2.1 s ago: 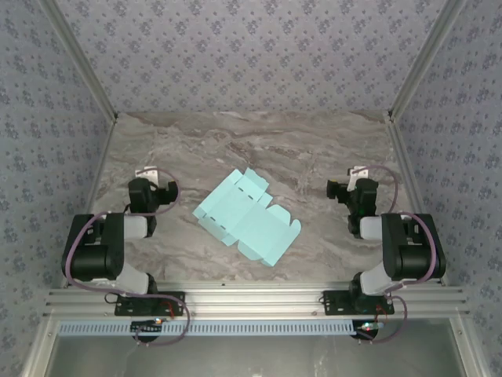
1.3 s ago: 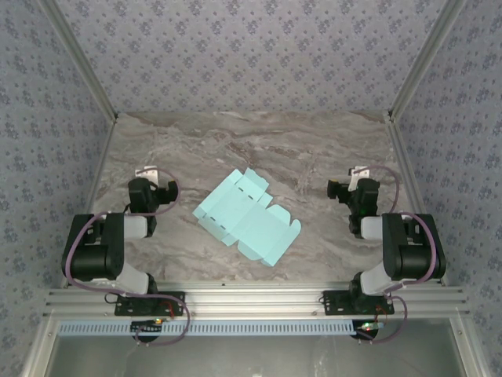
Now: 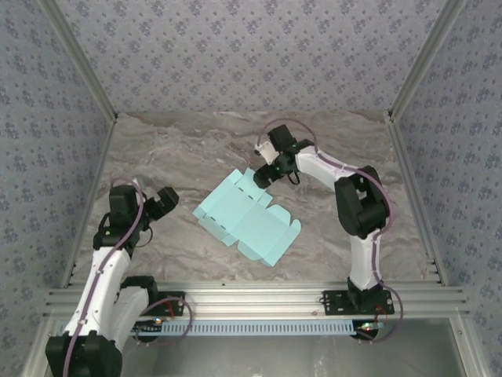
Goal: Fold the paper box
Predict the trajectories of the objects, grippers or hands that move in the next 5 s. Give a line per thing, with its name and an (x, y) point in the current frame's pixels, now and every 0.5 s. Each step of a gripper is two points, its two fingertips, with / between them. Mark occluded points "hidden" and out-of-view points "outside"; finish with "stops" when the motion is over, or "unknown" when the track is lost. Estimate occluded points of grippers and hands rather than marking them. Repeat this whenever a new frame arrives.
light blue paper box: (247, 218) (247, 217) (255, 200) (261, 194) (262, 197) (263, 198) (263, 199) (265, 194) (266, 194) (268, 192) (268, 204)
robot's left gripper: (152, 209)/(173, 194) (161, 218)/(180, 201) (175, 208)/(193, 194) (214, 185)/(236, 181) (220, 179)/(233, 179) (226, 181)/(230, 181) (222, 185)/(222, 185) (222, 184)/(222, 184) (223, 184)/(223, 184) (223, 184)/(224, 184) (227, 191)/(227, 191)
robot's right gripper: (260, 181)/(276, 169) (257, 186)/(258, 185) (285, 173)/(285, 173) (294, 178)/(295, 178) (296, 183)/(297, 183) (298, 183)/(299, 183) (302, 182)/(316, 181) (244, 199)/(259, 190) (233, 200)/(252, 192) (252, 190)/(269, 186) (252, 171)/(269, 174)

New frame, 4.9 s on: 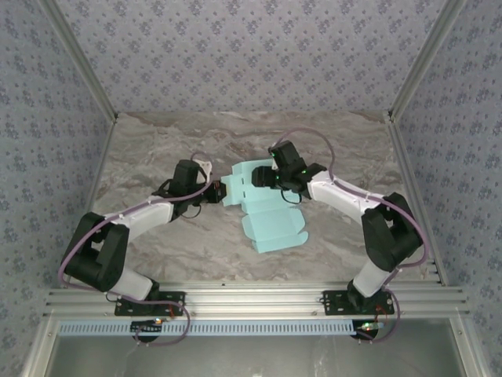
light blue paper box: (267, 203) (268, 209) (268, 206) (285, 201) (284, 194) (276, 182) (281, 186) (286, 191) (281, 190) (275, 188) (272, 194)
robot's left gripper: (226, 189)/(226, 189) (228, 194)/(228, 195) (226, 193)/(227, 193) (202, 183)/(215, 184) (230, 202)/(242, 213) (229, 197)/(239, 208) (243, 193)/(249, 200) (252, 191)/(259, 198) (247, 189)/(259, 198) (237, 187)/(249, 197) (243, 183)/(254, 192)
robot's right gripper: (256, 178)/(272, 179) (254, 161)/(268, 176) (264, 167)/(267, 173) (262, 172)/(263, 172) (262, 172)/(262, 172) (257, 163)/(257, 163) (260, 168)/(260, 169) (265, 169)/(265, 169) (266, 168)/(266, 168) (258, 169)/(258, 169) (255, 178)/(255, 178)

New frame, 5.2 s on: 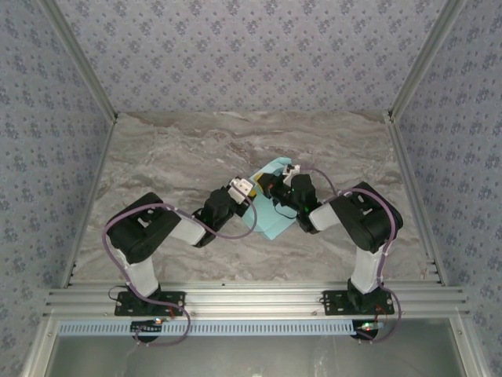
light blue paper box: (271, 197) (272, 196) (274, 190) (272, 183) (273, 183) (272, 181) (271, 177) (267, 173) (259, 179) (262, 188) (264, 191)
robot's left gripper: (243, 182)/(253, 189) (244, 182)/(253, 188) (240, 178)/(250, 182) (241, 176)/(250, 179) (240, 176)/(249, 177) (240, 176)/(249, 177) (239, 175)/(248, 176) (224, 168)/(244, 169) (228, 172)/(243, 173) (240, 181)/(249, 183) (242, 181)/(250, 183)
robot's right gripper: (255, 178)/(255, 178) (257, 176)/(259, 180) (271, 179)/(278, 180) (252, 215)/(260, 204) (242, 202)/(249, 193) (242, 202)/(249, 194) (244, 198)/(247, 194) (249, 195)/(251, 193) (242, 203)/(244, 200) (242, 208)/(244, 203) (238, 209)/(244, 199)

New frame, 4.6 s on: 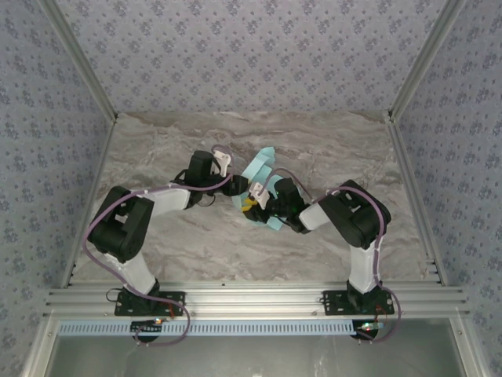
robot's left gripper: (241, 181)/(249, 183) (242, 182)/(250, 183) (244, 184)/(251, 185) (240, 190)/(248, 191) (236, 197)/(243, 197) (237, 197)/(243, 197) (239, 195)/(245, 195) (236, 190)/(244, 189) stops
robot's right gripper: (241, 209)/(244, 202) (238, 207)/(244, 197) (234, 204)/(237, 199) (236, 210)/(237, 206) (234, 216)/(234, 211) (234, 215)/(234, 212) (241, 217)/(244, 206) (258, 192)/(269, 194) (260, 191)/(262, 210) (244, 191)/(245, 206) (245, 193)/(246, 208)

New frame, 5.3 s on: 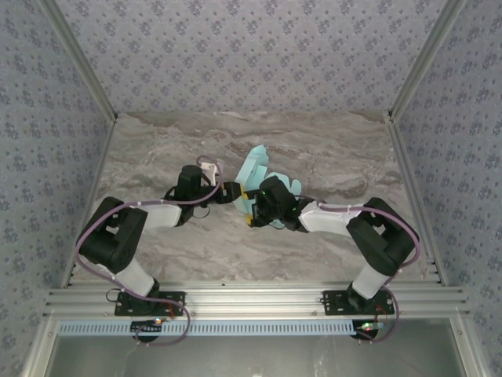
light blue paper box: (266, 189) (264, 189) (260, 187) (254, 185) (254, 185) (256, 185) (260, 188) (263, 183) (266, 178) (269, 173) (272, 185)
robot's left gripper: (234, 189)/(243, 188) (233, 189)/(241, 188) (230, 190)/(239, 188) (205, 181)/(217, 177) (209, 186)/(222, 183) (224, 190)/(234, 189) (228, 189)/(236, 188) (228, 190)/(235, 187) (221, 193)/(231, 188) (187, 188)/(201, 182) (197, 199)/(210, 192)
robot's right gripper: (244, 199)/(246, 216) (241, 198)/(242, 211) (242, 202)/(242, 208) (259, 205)/(260, 215) (241, 198)/(244, 214) (237, 198)/(238, 206) (237, 196)/(239, 208) (236, 195)/(237, 206) (246, 201)/(246, 203) (281, 201)/(282, 203) (291, 200)/(298, 200)

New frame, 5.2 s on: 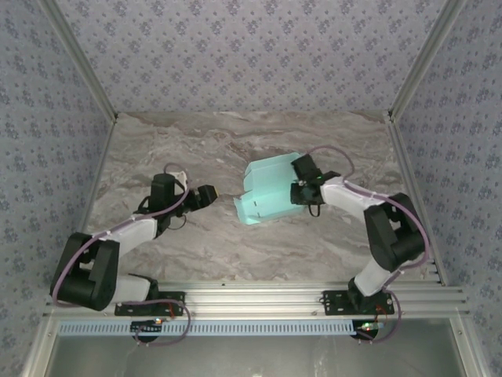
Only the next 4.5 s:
light blue paper box: (273, 189) (273, 189) (273, 188) (272, 186) (272, 184) (278, 187) (281, 188) (281, 188) (283, 188) (286, 188)
robot's left gripper: (203, 197)/(216, 192) (214, 206)/(228, 202) (214, 208)/(226, 204) (212, 208)/(225, 204) (209, 207)/(223, 204) (209, 207)/(222, 204) (223, 215)/(237, 215) (231, 213)/(244, 210) (233, 211)/(245, 207) (237, 210)/(250, 207)
robot's right gripper: (296, 197)/(305, 197) (296, 195)/(304, 193) (294, 192)/(301, 189) (298, 190)/(301, 188) (296, 189)/(299, 186) (304, 194)/(311, 190) (302, 194)/(313, 191) (270, 221)/(281, 213) (267, 217)/(277, 211) (264, 210)/(273, 209)

